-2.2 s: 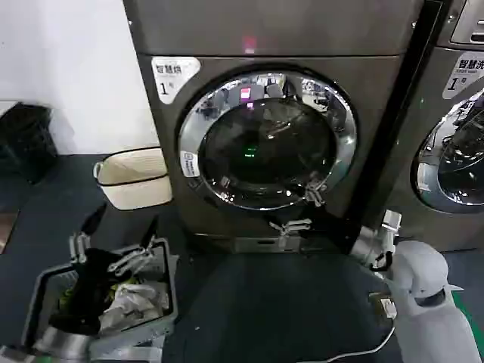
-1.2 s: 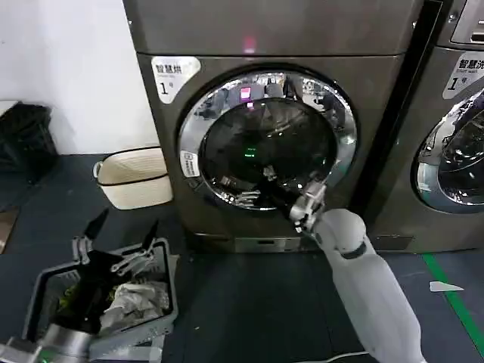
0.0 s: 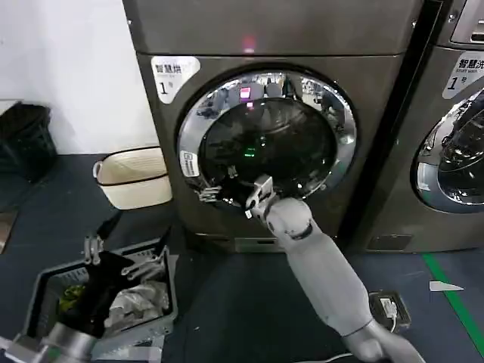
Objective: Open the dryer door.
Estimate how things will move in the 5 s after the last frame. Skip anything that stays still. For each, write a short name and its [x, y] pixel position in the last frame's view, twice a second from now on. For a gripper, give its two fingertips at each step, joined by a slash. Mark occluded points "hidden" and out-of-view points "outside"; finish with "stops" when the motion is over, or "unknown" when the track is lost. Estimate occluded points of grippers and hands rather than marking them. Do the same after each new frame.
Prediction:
round chrome and glass dryer door: [268, 141] [268, 141] [268, 141] [267, 141] [263, 144] [260, 150] [261, 157] [264, 165] [270, 172] [276, 179] [281, 184]
left gripper: [122, 211]/[170, 225] [120, 209]/[169, 225] [114, 208]/[164, 222] [112, 206]/[163, 222] [108, 207]/[158, 221] [94, 204]/[143, 217] [85, 196]/[132, 208] [79, 186]/[124, 197] [99, 182]/[140, 195] [118, 177]/[155, 193] [145, 180]/[178, 202]
right gripper: [188, 187]/[219, 163] [183, 180]/[212, 159] [177, 180]/[206, 158] [171, 182]/[199, 159] [166, 194]/[195, 166] [166, 209]/[194, 177] [175, 228]/[196, 189] [188, 249]/[200, 200] [205, 264]/[214, 214] [222, 280]/[227, 227] [248, 281]/[252, 230]

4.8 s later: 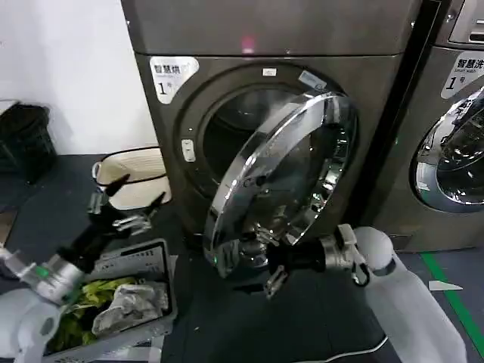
round chrome and glass dryer door: [280, 183] [283, 186] [293, 195] [315, 208] [344, 219] [354, 222] [363, 224] [376, 226] [392, 226] [408, 227] [419, 225]
left gripper: [129, 175]/[165, 192] [169, 187]/[198, 216] [206, 202]/[232, 243] [238, 228]/[268, 275] [281, 269]/[302, 331] [309, 287]/[324, 352] [329, 296]/[338, 356] [349, 292]/[358, 353] [370, 281]/[380, 346] [390, 275]/[402, 343] [420, 281]/[434, 350]
right gripper: [232, 289]/[235, 235] [272, 269]/[278, 223] [313, 251]/[327, 212] [360, 235]/[383, 201] [411, 229]/[442, 197] [443, 237]/[478, 206] [469, 236]/[482, 207] outside outside outside outside

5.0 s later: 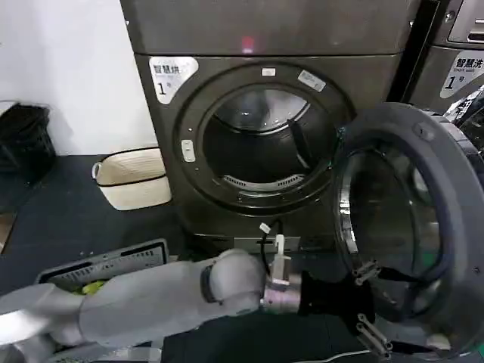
round chrome and glass dryer door: [419, 225] [427, 222] [435, 217] [440, 211] [442, 207] [443, 206] [445, 200] [445, 197] stops
left gripper: [420, 281]/[434, 350] [453, 282]/[470, 350] [479, 270]/[482, 334] [482, 236]/[482, 299] [466, 211]/[482, 262] [445, 193]/[470, 236] [421, 183]/[447, 222] [415, 180]/[441, 217] [409, 176]/[436, 213] [436, 180]/[469, 224] [380, 191]/[412, 227]

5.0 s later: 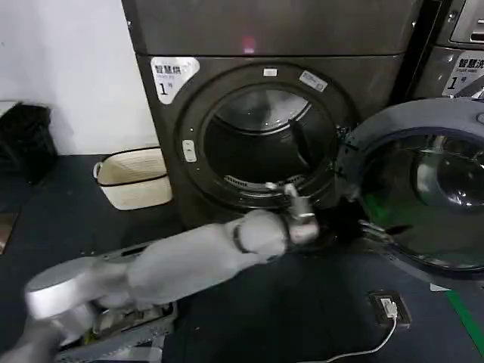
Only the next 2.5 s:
left gripper: [380, 191]/[412, 227] [309, 198]/[330, 239] [222, 224]/[231, 259] [158, 229]/[165, 262] [118, 235]/[124, 267] [107, 245]/[112, 278]

